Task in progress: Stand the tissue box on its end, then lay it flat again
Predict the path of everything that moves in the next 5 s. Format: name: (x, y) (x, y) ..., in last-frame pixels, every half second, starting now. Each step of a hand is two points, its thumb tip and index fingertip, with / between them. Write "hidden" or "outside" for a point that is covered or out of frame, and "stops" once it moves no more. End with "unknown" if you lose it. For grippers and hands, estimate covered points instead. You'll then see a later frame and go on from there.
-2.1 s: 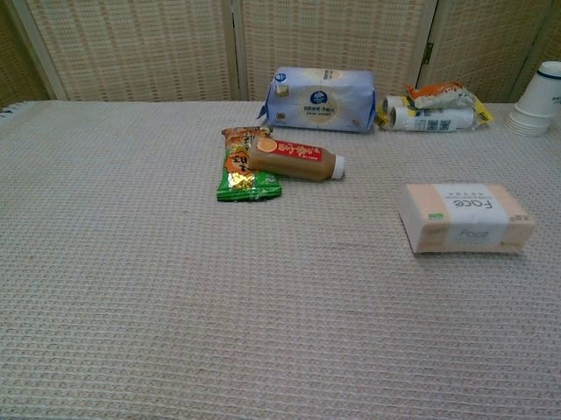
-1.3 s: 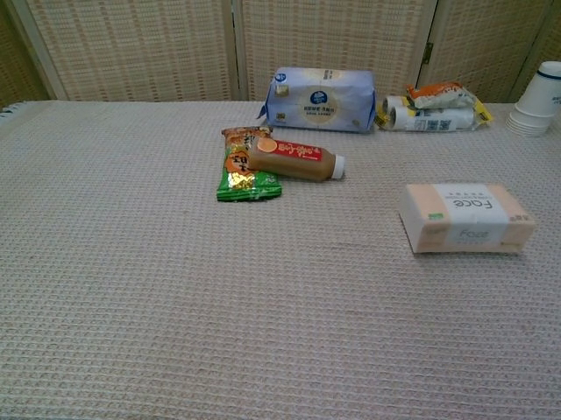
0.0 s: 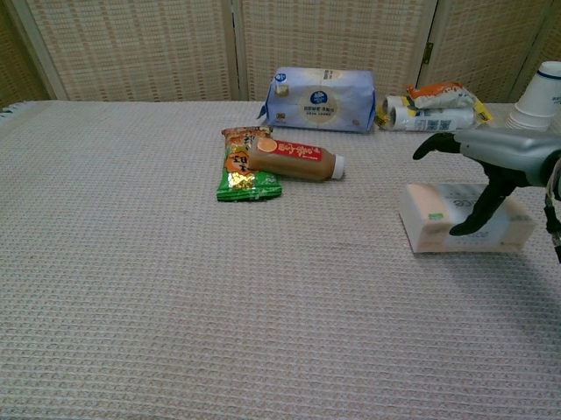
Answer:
peach and white tissue pack: (466, 218) (466, 218) (468, 219) (477, 215) (454, 150) (499, 145) (492, 190) (489, 205) (491, 208) (494, 212) (506, 209)
robot hand: (451, 232)/(414, 157) (444, 239)/(412, 174) (433, 246)/(405, 188) (435, 235)/(415, 183) (430, 143)/(427, 92) (507, 127)/(492, 79) (498, 182)/(486, 127) (491, 194)/(482, 146) (495, 196)/(483, 147) (495, 217)/(491, 154) (516, 201)/(507, 127)

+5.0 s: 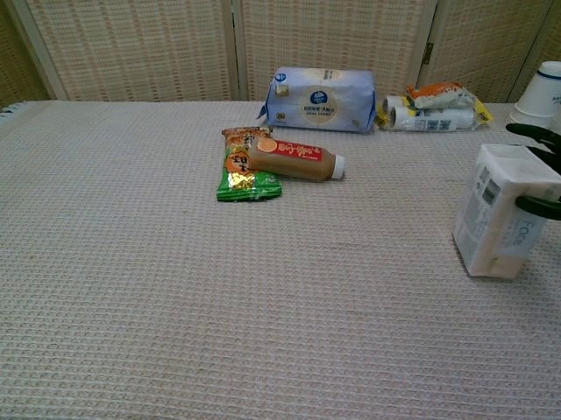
peach and white tissue pack: (506, 209) (508, 214) (508, 214) (508, 214) (508, 214) (508, 214) (508, 214) (505, 213) (493, 198) (458, 131) (470, 131)
robot hand: (516, 201)/(507, 127) (527, 205)/(509, 121) (550, 163)/(522, 63) (553, 150)/(523, 33) (559, 186)/(500, 105) (558, 204)/(499, 126) (538, 218)/(486, 141) (523, 206)/(479, 141) (510, 188)/(479, 139) (490, 121)/(472, 75) (517, 128)/(500, 92)

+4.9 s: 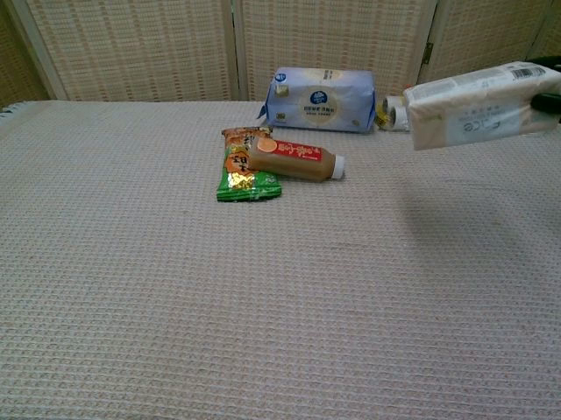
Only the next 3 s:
peach and white tissue pack: (484, 105) (442, 183) (445, 192) (452, 209) (458, 225) stops
robot hand: (532, 102)/(515, 66) (488, 183)/(467, 142) (489, 192)/(469, 148) (495, 216)/(473, 163) (504, 250)/(472, 171) (547, 184)/(515, 84) outside

